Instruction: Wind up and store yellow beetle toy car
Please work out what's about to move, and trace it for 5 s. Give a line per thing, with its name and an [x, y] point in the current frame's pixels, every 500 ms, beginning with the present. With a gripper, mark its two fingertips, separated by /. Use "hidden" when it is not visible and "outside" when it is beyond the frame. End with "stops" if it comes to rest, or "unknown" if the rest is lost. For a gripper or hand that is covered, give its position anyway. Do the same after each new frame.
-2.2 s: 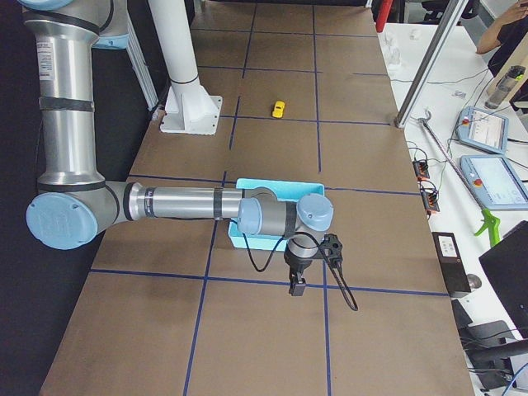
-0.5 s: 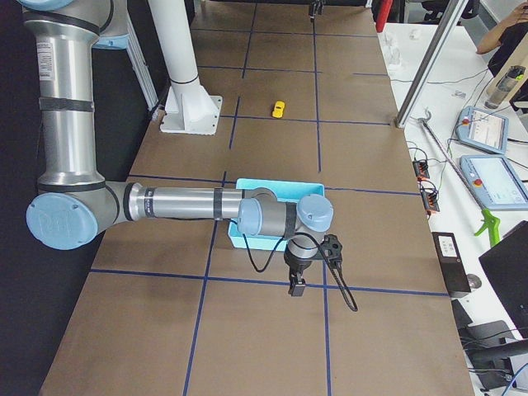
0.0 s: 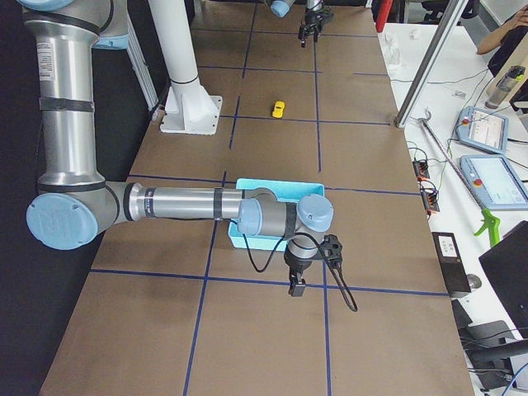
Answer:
robot's left gripper: [315, 41]/[304, 46] [299, 70]/[285, 71] [289, 86]/[273, 86] [292, 93]/[274, 91] [290, 97]/[273, 95] [288, 104]/[270, 102] [288, 105]/[271, 104] [284, 107]/[276, 107] [288, 105]/[279, 105] [293, 105]/[284, 105] [293, 108]/[285, 107]

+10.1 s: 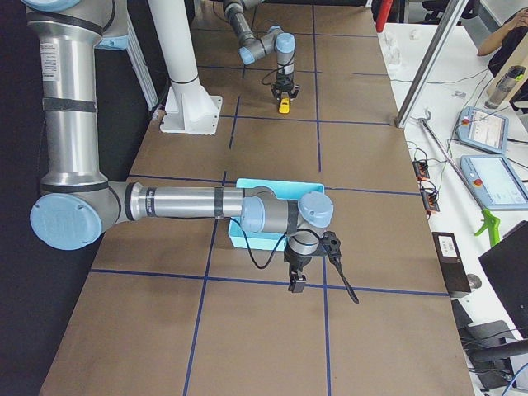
yellow beetle toy car: [285, 105] [284, 104] [284, 103] [284, 101] [283, 101] [283, 100] [283, 99] [281, 102] [279, 115] [276, 128] [274, 141]
robot's left gripper: [289, 103]/[281, 103] [289, 102]/[280, 101] [289, 101]/[280, 101] [288, 100]/[280, 100] [288, 99]/[280, 99] [288, 98]/[279, 97] [288, 97]/[279, 97] [287, 96]/[279, 96] [289, 95]/[276, 94] stops

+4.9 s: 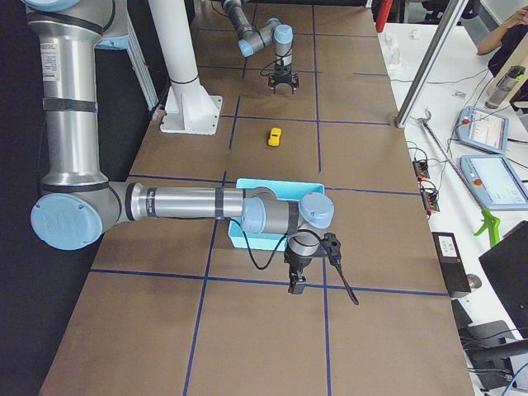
yellow beetle toy car: [275, 137] [272, 152] [271, 158] [271, 158] hidden hidden hidden [271, 158] stops
robot's left gripper: [292, 93]/[275, 92] [293, 92]/[276, 91] [297, 83]/[281, 83] [313, 61]/[296, 63] [327, 34]/[311, 39] [327, 16]/[315, 21] outside/[311, 4] outside outside stops
robot's right gripper: [287, 263]/[292, 291] [288, 263]/[293, 290] [289, 262]/[294, 289] [296, 255]/[301, 283] [299, 216]/[306, 242] [301, 172]/[316, 191] [288, 145]/[311, 154] [276, 150]/[299, 153] [263, 156]/[284, 158] stops

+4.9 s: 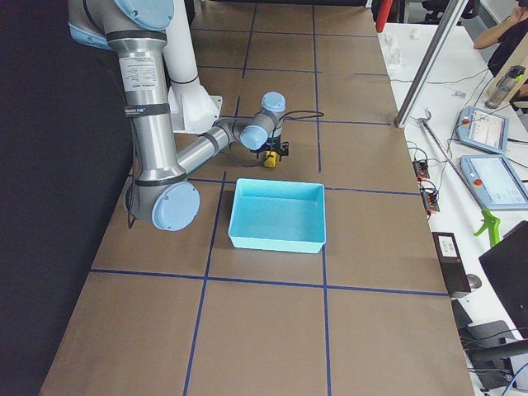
yellow beetle toy car: [271, 158] [271, 157] [270, 156] [270, 156] [269, 154] [267, 153] [267, 151] [269, 148] [270, 155] [270, 190] [272, 206]
robot's right gripper: [259, 158]/[279, 160] [267, 155]/[287, 156] [267, 154]/[286, 156] [263, 154]/[283, 156] [258, 154]/[277, 156] [257, 154]/[274, 156] [263, 149]/[272, 149] [266, 142]/[276, 143] [265, 149]/[276, 151] [264, 186]/[277, 188] [272, 214]/[285, 216]

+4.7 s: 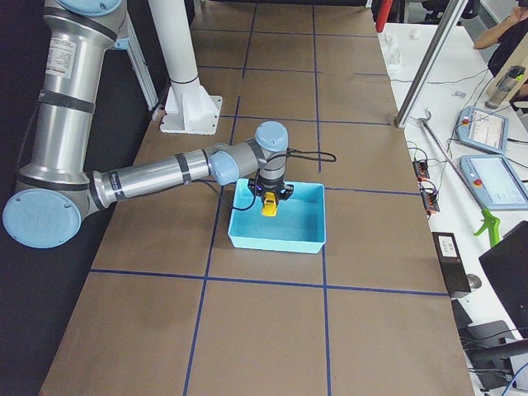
yellow beetle toy car: [270, 204] [273, 208] [276, 213] [279, 217] [280, 217] [281, 218] [282, 218] hidden hidden hidden hidden
robot's right gripper: [265, 201]/[278, 203] [273, 215]/[285, 217] [272, 215]/[283, 217] [273, 215]/[284, 216] [272, 213]/[288, 215] [270, 205]/[293, 208] [283, 205]/[308, 212] [296, 214]/[314, 235] [298, 236]/[302, 265] [286, 253]/[283, 284] [288, 253]/[284, 283]

